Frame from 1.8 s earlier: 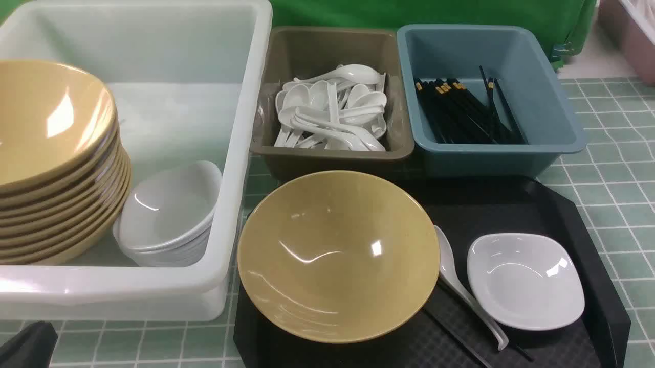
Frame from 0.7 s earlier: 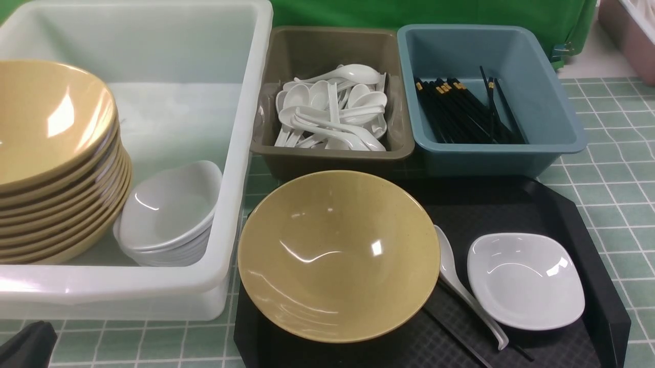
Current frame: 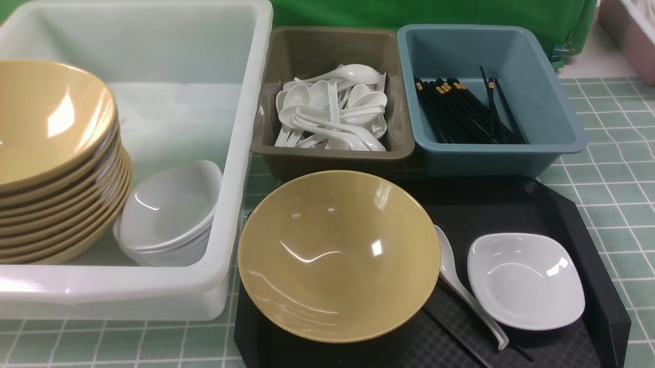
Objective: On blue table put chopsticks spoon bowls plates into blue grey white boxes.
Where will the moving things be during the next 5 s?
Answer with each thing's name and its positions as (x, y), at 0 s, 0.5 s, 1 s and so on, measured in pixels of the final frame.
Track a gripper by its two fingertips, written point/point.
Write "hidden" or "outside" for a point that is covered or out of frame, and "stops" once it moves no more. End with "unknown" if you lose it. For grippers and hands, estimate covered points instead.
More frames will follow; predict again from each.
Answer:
large tan bowl: (339, 256) (339, 256) (339, 256) (339, 256) (339, 256) (339, 256) (341, 257) (399, 272) (400, 273) (400, 272) (329, 180)
black chopstick: (422, 307) (422, 307) (422, 307) (422, 307) (422, 307) (422, 307) (422, 307) (440, 292) stops
robot's left gripper: outside outside outside outside (200, 187)/(200, 187) (379, 220)/(379, 220) (414, 278)/(415, 278) (445, 229)/(445, 229) (324, 191)/(346, 209) (330, 225)/(343, 237) (328, 164)/(329, 165)
robot's right gripper: outside outside outside outside (621, 336)/(623, 335) (570, 335)/(572, 333) (568, 336)/(570, 334) (567, 335)/(570, 333) (567, 331)/(570, 328) stops

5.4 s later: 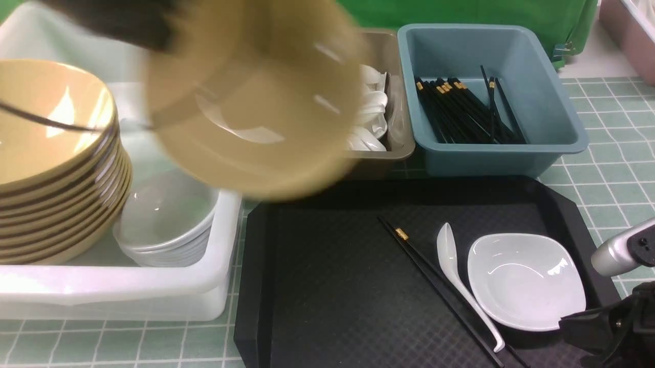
large tan bowl: (257, 88) (25, 72) (17, 109) (10, 114) stops
small white dish: (526, 281) (526, 281) (526, 281) (526, 281) (524, 280) (511, 276) (495, 271) (488, 259) (428, 211) (259, 123) (222, 156)
white soup spoon: (463, 286) (463, 286) (463, 286) (463, 286) (462, 286) (461, 286) (451, 289) (435, 292) stops
black chopstick with gold band: (458, 293) (458, 293) (458, 293) (458, 293) (458, 293) (456, 294) (445, 296) (428, 298) stops
black chopstick: (440, 292) (440, 292) (440, 292) (440, 292) (440, 292) (440, 292) (429, 294) (408, 296) (400, 297) stops
robot's left gripper: (151, 35)/(152, 35) outside outside outside (21, 79)/(31, 81) outside outside stops
robot's right gripper: (565, 331)/(571, 328) (560, 329)/(567, 325) (559, 329)/(567, 325) (559, 329)/(568, 325) (553, 308)/(579, 296) (555, 311)/(597, 308) (528, 285)/(546, 285) (534, 229)/(540, 228) (526, 211)/(532, 210) (326, 105)/(332, 105) (228, 143)/(234, 143)

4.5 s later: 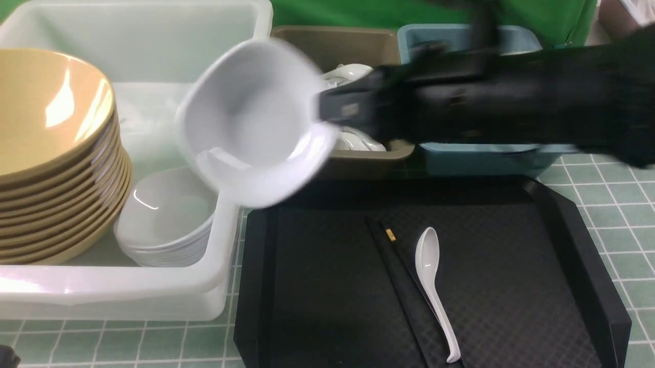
small white dish: (259, 123) (222, 156) (185, 189) (170, 202) stops
white soup spoon: (433, 291) (433, 291) (433, 291) (434, 289) (437, 285) (439, 282) (368, 132) (338, 76) (355, 106) stops
black chopstick with gold band: (425, 298) (425, 298) (425, 298) (426, 299) (429, 301) (431, 302) (432, 303) (432, 303) (432, 303) (429, 256) (423, 178)
black chopstick: (400, 297) (400, 297) (400, 297) (396, 298) (390, 300) (384, 301) stops
robot's right gripper: (326, 105)/(332, 105) (228, 143)/(234, 143) (218, 160)/(238, 160) (336, 213)/(355, 199) (434, 314)/(452, 301) (439, 311)/(445, 306) (386, 167)/(393, 163) (350, 111)/(360, 107) (414, 67)/(433, 56) (419, 279)/(433, 265) (419, 294)/(423, 290)

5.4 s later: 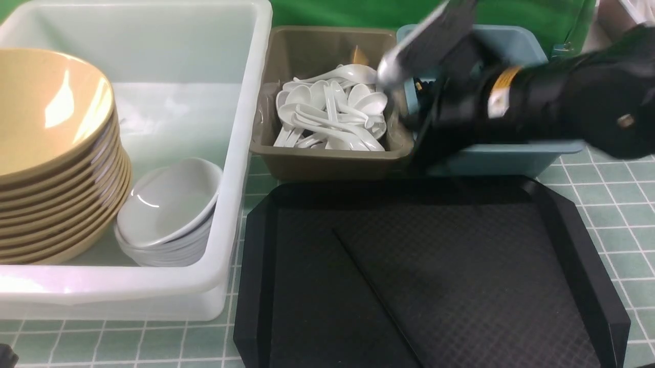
black chopstick with gold band: (420, 121) (465, 84) (463, 103) (463, 112) stops
black chopstick: (382, 302) (382, 302) (382, 302) (382, 302) (382, 303) (382, 306) (402, 240) (458, 76) (458, 110) stops
robot's right gripper: (410, 101)/(415, 96) (459, 67)/(476, 63) (399, 267)/(415, 255) (383, 309)/(395, 297) (385, 309)/(387, 307) (373, 315)/(384, 305) (367, 214)/(371, 211) (450, 44)/(458, 41) (505, 56)/(510, 55) (560, 247)/(563, 244) outside

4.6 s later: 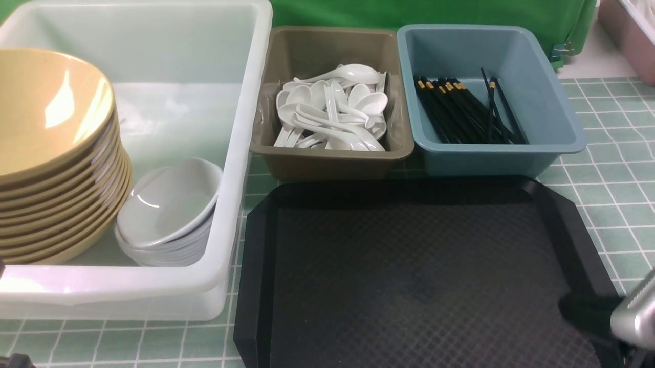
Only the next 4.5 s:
robot's left gripper: outside outside outside outside outside (38, 311)/(38, 311) (54, 330)/(54, 330) stops
robot's right gripper: (565, 302)/(567, 300) outside outside outside stops

